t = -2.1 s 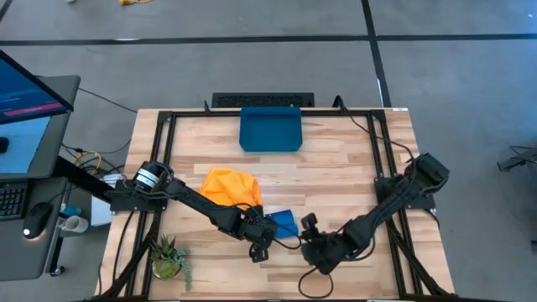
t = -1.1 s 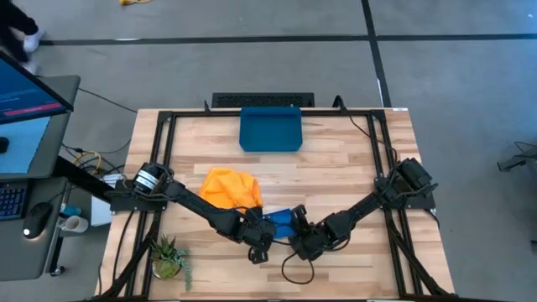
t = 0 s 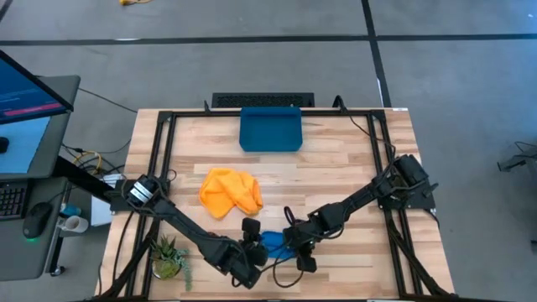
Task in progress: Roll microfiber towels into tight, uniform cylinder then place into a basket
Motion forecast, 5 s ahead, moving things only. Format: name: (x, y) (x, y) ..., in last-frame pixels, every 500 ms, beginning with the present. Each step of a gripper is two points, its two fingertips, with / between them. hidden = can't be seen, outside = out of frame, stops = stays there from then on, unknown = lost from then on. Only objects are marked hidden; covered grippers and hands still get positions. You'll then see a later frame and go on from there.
blue microfiber towel: (275, 245) (274, 242) (276, 238) (278, 239) (283, 242) (284, 261) (284, 256) stops
robot's left gripper: (263, 240)/(262, 248) (263, 250)/(261, 257) (264, 240)/(262, 247) (266, 239)/(264, 246) (267, 238)/(267, 241) (265, 273)/(265, 274) (267, 269)/(267, 271) (266, 265)/(267, 271) (259, 256)/(260, 265) (273, 266)/(271, 275) (276, 259)/(275, 267)
robot's right gripper: (294, 256)/(293, 255) (290, 253)/(290, 251) (293, 252)/(293, 251) (293, 252)/(293, 251) (298, 259)/(298, 258) (304, 277)/(303, 276) (304, 263)/(304, 262) stops

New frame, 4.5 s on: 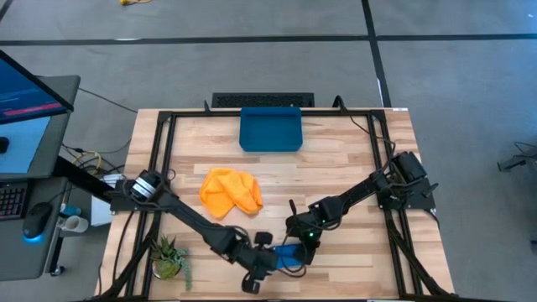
blue microfiber towel: (285, 255) (285, 255) (285, 253) (285, 251) (285, 249) (285, 247) (285, 247) (284, 244) (284, 240) stops
robot's left gripper: (273, 266)/(271, 275) (276, 259)/(275, 267) (272, 255)/(271, 262) (270, 247)/(270, 254) (270, 245)/(270, 253) (270, 245)/(270, 252) (270, 245)/(270, 252) (269, 244)/(269, 251) (278, 253)/(276, 261) (280, 242)/(280, 250) (277, 240)/(276, 247)
robot's right gripper: (303, 259)/(303, 258) (303, 259)/(304, 258) (303, 261)/(304, 258) (305, 261)/(308, 253) (309, 257)/(307, 246) (301, 257)/(299, 250) (297, 250)/(296, 246) (298, 246)/(298, 242) stops

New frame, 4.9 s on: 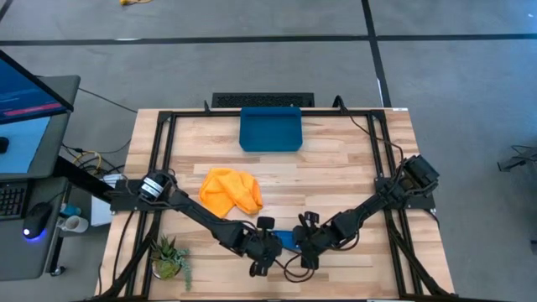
robot's left gripper: (277, 243)/(276, 250) (274, 238)/(273, 245) (273, 239)/(272, 246) (273, 231)/(273, 238) (269, 231)/(270, 238) (267, 237)/(269, 243) (271, 233)/(273, 239) stops
robot's right gripper: (298, 243)/(298, 240) (298, 244)/(298, 241) (298, 246)/(298, 242) (298, 246)/(298, 243) (298, 246)/(299, 243) (300, 246)/(300, 239) (307, 245)/(306, 238) (294, 243)/(294, 231) (288, 241)/(289, 227) (285, 240)/(286, 227) (289, 240)/(289, 234)

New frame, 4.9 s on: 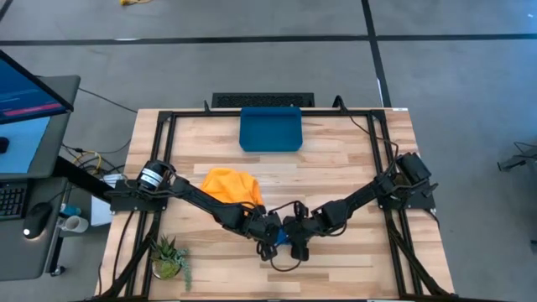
blue microfiber towel: (286, 236) (286, 236) (286, 237) (286, 237) (284, 226) (280, 191) (275, 144) (273, 107) (267, 118) (269, 134) (272, 141)
robot's left gripper: (273, 233)/(274, 239) (274, 234)/(275, 241) (264, 225)/(265, 233) (251, 216)/(253, 223) (244, 201)/(247, 208) (246, 203)/(249, 210) (247, 203)/(249, 210) (248, 199)/(251, 205) stops
robot's right gripper: (288, 241)/(289, 231) (289, 239)/(290, 237) (290, 239)/(291, 237) (291, 239)/(291, 237) (289, 229)/(289, 227) (283, 194)/(283, 192) (277, 144)/(278, 142) (278, 109)/(279, 107) (269, 124)/(270, 122) (274, 139)/(274, 137) (274, 143)/(274, 140)

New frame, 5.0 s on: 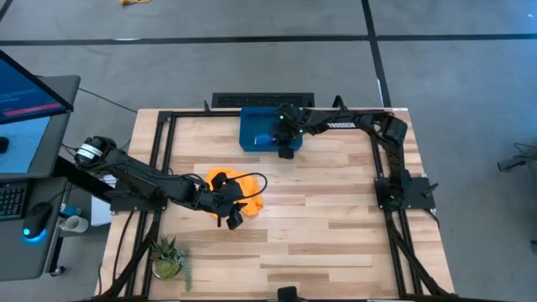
robot's left gripper: (245, 198)/(247, 204) (243, 198)/(246, 204) (242, 197)/(245, 204) (241, 199)/(244, 205) (239, 202)/(242, 209) (227, 216)/(229, 223) (220, 215)/(221, 222) (219, 211)/(220, 217) (214, 208)/(215, 214) (222, 212)/(222, 213) (223, 210)/(224, 211)
robot's right gripper: (274, 143)/(274, 140) (276, 145)/(276, 135) (287, 149)/(288, 138) (290, 199)/(289, 189) (289, 216)/(287, 206) (285, 204)/(284, 194) (285, 204)/(284, 194) (285, 204)/(284, 194) (285, 203)/(284, 194) (288, 205)/(287, 196) (289, 207)/(288, 197)

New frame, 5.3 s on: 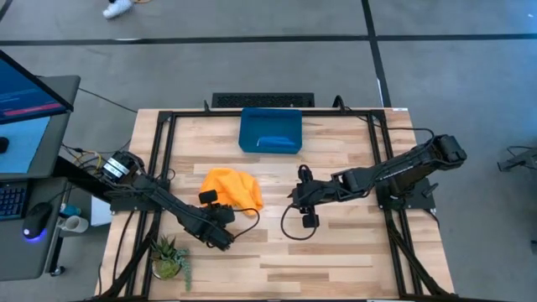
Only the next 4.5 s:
orange microfiber towel: (231, 191) (231, 191) (234, 195) (249, 211) (258, 221) stops
robot's left gripper: (221, 210)/(222, 215) (220, 211)/(220, 217) (218, 211)/(219, 211) (239, 219)/(239, 219) (252, 225)/(252, 225) (247, 231)/(247, 231) (246, 230)/(246, 230) (245, 227)/(245, 227) (243, 227)/(243, 227) (240, 226)/(240, 226)
robot's right gripper: (289, 207)/(288, 197) (289, 207)/(288, 197) (289, 207)/(288, 197) (289, 224)/(287, 214) (285, 235)/(281, 225) (280, 223)/(277, 213) (280, 224)/(277, 216) (284, 213)/(283, 206) (285, 214)/(284, 207) (288, 211)/(287, 208)

